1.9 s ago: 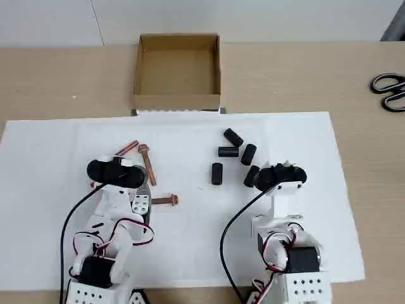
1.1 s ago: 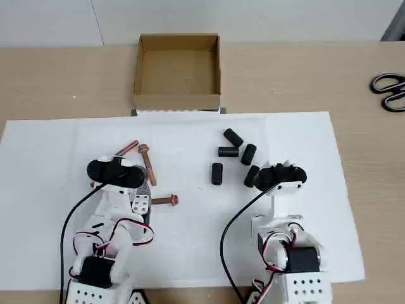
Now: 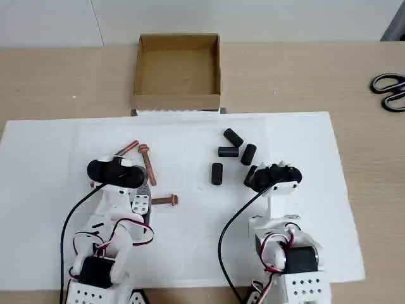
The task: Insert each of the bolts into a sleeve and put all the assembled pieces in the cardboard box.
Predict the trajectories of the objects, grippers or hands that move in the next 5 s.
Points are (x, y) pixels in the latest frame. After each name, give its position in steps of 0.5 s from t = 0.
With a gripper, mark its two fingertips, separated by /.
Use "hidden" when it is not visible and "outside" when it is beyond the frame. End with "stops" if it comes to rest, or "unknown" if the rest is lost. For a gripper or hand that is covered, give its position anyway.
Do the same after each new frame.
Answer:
left gripper: (135, 168)/(141, 170) (137, 169)/(143, 170) (139, 169)/(145, 171) (130, 169)/(136, 170) (125, 167)/(132, 168) (125, 172)/(132, 174) (124, 171)/(130, 172) (119, 161)/(127, 163) (108, 177)/(115, 178) (102, 182)/(110, 183) (102, 182)/(110, 183)
right gripper: (264, 219)/(271, 219) (266, 206)/(274, 206) (274, 192)/(282, 193) (283, 180)/(290, 184) (283, 179)/(289, 184) (282, 179)/(289, 184) (282, 179)/(289, 184) (274, 181)/(282, 185) (250, 178)/(259, 181) (245, 176)/(256, 181) (244, 174)/(259, 181)

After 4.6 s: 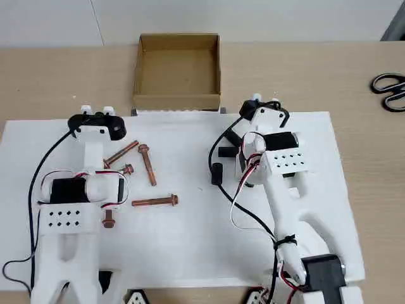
black sleeve: (252, 176) (252, 176) (252, 176) (252, 176) (254, 178) (254, 180) (254, 182) (254, 184) (255, 182) (262, 171) (276, 178)
left gripper: (101, 182)/(109, 184) (102, 181)/(110, 183) (103, 181)/(111, 182) (104, 181)/(111, 182) (104, 184)/(112, 185) (104, 184)/(112, 185) (104, 184)/(112, 185) (104, 184)/(112, 185) (105, 184)/(112, 185) (105, 178)/(112, 180) (117, 172)/(122, 177)
right gripper: (245, 176)/(256, 181) (244, 173)/(260, 180) (244, 170)/(264, 180) (244, 171)/(264, 180) (247, 173)/(265, 181) (247, 176)/(263, 183) (248, 179)/(262, 185) (248, 181)/(261, 186) (249, 179)/(261, 184) (256, 168)/(268, 173) (269, 175)/(281, 181)

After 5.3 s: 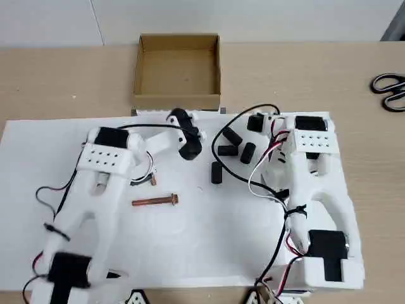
black sleeve: (282, 193) (281, 196) (281, 200) (280, 201) (280, 201) (280, 201) (280, 201) (280, 201) (280, 201) (280, 201) (282, 197)
copper bolt: (156, 201) (142, 223) (129, 245) (125, 253) stops
left gripper: (129, 167)/(135, 179) (139, 176)/(142, 191) (149, 185)/(150, 203) (149, 183)/(152, 199) (130, 158)/(141, 170) (127, 157)/(146, 162) (129, 160)/(149, 160) (131, 163)/(153, 156) (132, 164)/(152, 156) (133, 165)/(151, 156) (135, 162)/(147, 157)
right gripper: (275, 188)/(287, 196) (274, 192)/(286, 200) (274, 196)/(285, 205) (273, 198)/(284, 206) (273, 198)/(284, 206) (273, 198)/(284, 206) (273, 198)/(284, 206) (273, 198)/(284, 206) (273, 198)/(284, 206) (273, 198)/(284, 206) (275, 193)/(286, 201)

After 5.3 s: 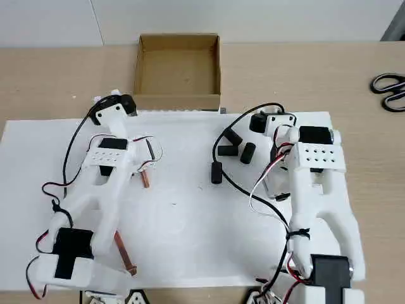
black sleeve: (283, 194) (286, 193) hidden hidden hidden hidden (207, 191) (201, 197) (201, 196) (206, 193) (208, 193)
copper bolt: (142, 167) (142, 160) (134, 136) (126, 154) (118, 172) (151, 166) (175, 160) (184, 159) (192, 165) (195, 170) (203, 182)
left gripper: (137, 161)/(145, 158) (137, 155)/(145, 152) (128, 130)/(137, 129) (120, 148)/(130, 148) (111, 167)/(122, 166) (142, 158)/(154, 158) (165, 151)/(178, 152) (174, 151)/(188, 151) (182, 157)/(195, 157) (185, 165)/(198, 165) (194, 178)/(207, 180)
right gripper: (277, 191)/(288, 198) (279, 189)/(290, 197) (290, 180)/(302, 179) (278, 185)/(291, 182) (267, 191)/(280, 186) (230, 191)/(242, 184) (203, 196)/(214, 187) (195, 202)/(207, 193) (195, 201)/(207, 192) (199, 198)/(211, 189) (202, 198)/(214, 189)

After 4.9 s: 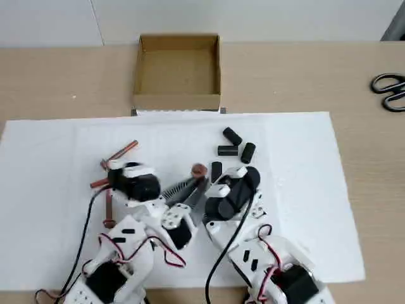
black sleeve: (208, 193) hidden hidden (206, 193) (205, 194) hidden (242, 155) (231, 115) (215, 80) (204, 56) hidden
copper bolt: (203, 181) (201, 186) (203, 189) (205, 191) (205, 192) hidden (242, 149) hidden hidden hidden (202, 62)
left gripper: (194, 177)/(207, 179) (192, 183)/(206, 184) (190, 182)/(207, 190) (187, 180)/(207, 195) (174, 169)/(186, 175) (124, 165)/(132, 167) (112, 172)/(119, 173) (112, 174)/(119, 175) (113, 178)/(120, 178) stops
right gripper: (202, 198)/(215, 189) (199, 198)/(211, 189) (199, 198)/(211, 189) (200, 198)/(212, 189) (199, 198)/(212, 189) (223, 187)/(235, 180) (233, 163)/(247, 157) (225, 117)/(238, 112) (209, 83)/(222, 78) (197, 60)/(211, 55) (196, 61)/(216, 54)

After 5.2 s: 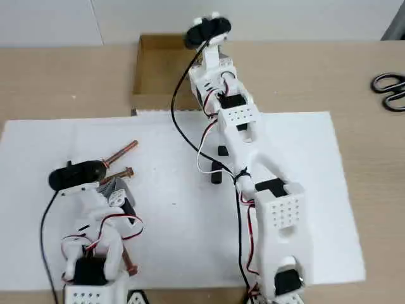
copper bolt: (202, 62) hidden (211, 80) stops
right gripper: (196, 61)/(218, 53) (198, 70)/(220, 64) (199, 105)/(220, 106) (201, 132)/(219, 135) (201, 151)/(218, 155) (201, 158)/(218, 162) (201, 165)/(217, 169) (200, 172)/(217, 176) stops

